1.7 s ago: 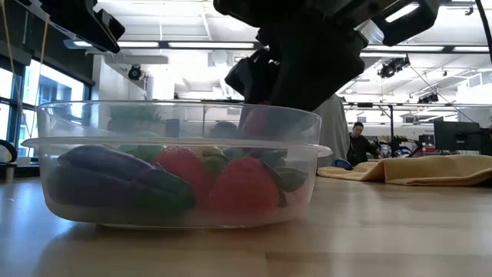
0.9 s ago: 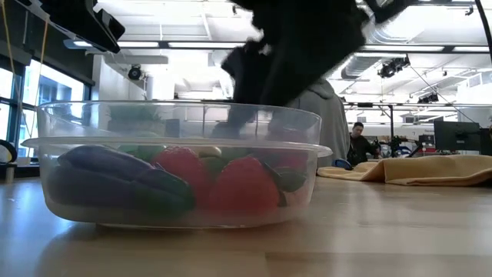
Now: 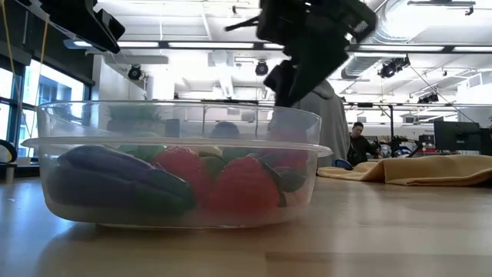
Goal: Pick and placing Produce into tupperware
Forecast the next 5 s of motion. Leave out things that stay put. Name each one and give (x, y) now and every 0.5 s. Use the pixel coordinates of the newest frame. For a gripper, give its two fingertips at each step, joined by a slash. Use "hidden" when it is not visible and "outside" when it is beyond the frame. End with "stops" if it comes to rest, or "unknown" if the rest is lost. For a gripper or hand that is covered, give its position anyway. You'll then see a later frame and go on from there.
red toy strawberry: (179, 173) (179, 173) (179, 173) (179, 173) (179, 173) (179, 173) (179, 173) (179, 173) (179, 173) (179, 173) (168, 158)
small dark red toy fruit: hidden hidden hidden hidden hidden hidden hidden hidden (262, 62) (225, 89) (197, 136)
robot's right gripper: (291, 100)/(278, 113) (297, 141)/(285, 146) (288, 158)/(275, 163) (290, 180)/(275, 177) (290, 194)/(275, 189) (287, 192)/(275, 189) (286, 191)/(277, 189) (279, 177)/(274, 177) (266, 80)/(262, 84) (226, 83)/(221, 88) (192, 136)/(188, 139)

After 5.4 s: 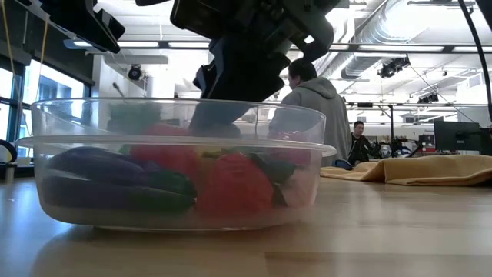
robot's right gripper: (194, 141)/(189, 144) (204, 105)/(195, 114) (225, 51)/(219, 60) (274, 84)/(268, 92) (295, 121)/(294, 126) (302, 155)/(302, 157) (296, 177)/(297, 178) (297, 186)/(298, 186) stops

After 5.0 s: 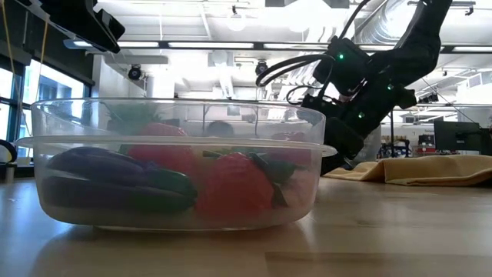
robot's right gripper: (297, 187)/(297, 187) (288, 170)/(288, 171) (251, 62)/(251, 66) (247, 36)/(245, 41) (284, 77)/(275, 83) (262, 88)/(248, 97) (266, 30)/(251, 48) outside outside (268, 7)/(268, 7) (304, 6)/(304, 6)

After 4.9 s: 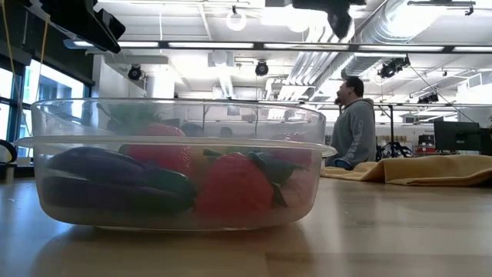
robot's left gripper: (118, 51)/(115, 49) (131, 45)/(129, 44) (132, 43)/(129, 42) (136, 30)/(134, 28) (151, 36)/(145, 34) (187, 86)/(175, 86) (197, 119)/(180, 119) (202, 129)/(180, 131) (199, 155)/(174, 157) (190, 166)/(164, 168) (190, 171)/(164, 174)
robot's right gripper: (289, 3)/(289, 3) (334, 25)/(334, 25) (337, 34)/(337, 34) (337, 35)/(337, 35) (338, 36)/(338, 36) (338, 37)/(338, 37) (339, 38)/(339, 38) (339, 39)/(339, 39) stops

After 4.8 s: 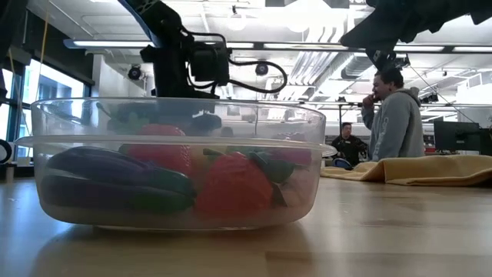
green toy cabbage: hidden hidden hidden hidden (189, 87) (176, 19) (155, 58) (156, 78) (155, 117) (134, 145) (129, 150)
robot's left gripper: (192, 168)/(166, 171) (192, 171)/(165, 175) (191, 177)/(166, 180) (189, 175)/(168, 177) (201, 98)/(185, 98) (199, 32)/(178, 25) (191, 75)/(143, 70) (194, 98)/(130, 99) (208, 95)/(137, 100) (199, 52)/(135, 52) (199, 84)/(176, 81)
robot's right gripper: (340, 42)/(340, 42) (340, 42)/(340, 42) (340, 42)/(340, 42) (340, 42)/(340, 42) (340, 42)/(340, 42) (340, 42)/(340, 42) (341, 44)/(341, 44) (344, 50)/(344, 50) stops

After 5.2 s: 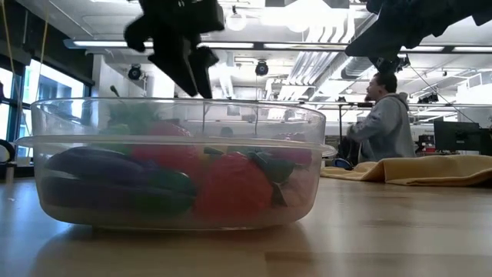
red toy cherry: hidden hidden hidden hidden hidden hidden hidden (214, 61) (199, 33) (171, 88) (163, 127)
robot's left gripper: (208, 99)/(194, 97) (190, 140)/(178, 140) (183, 160)/(170, 162) (184, 178)/(171, 180) (182, 178)/(170, 180) (181, 178)/(175, 179) (188, 165)/(182, 165) (219, 63)/(214, 60) (208, 27)/(198, 21) (180, 107)/(155, 103) (185, 122)/(141, 119)

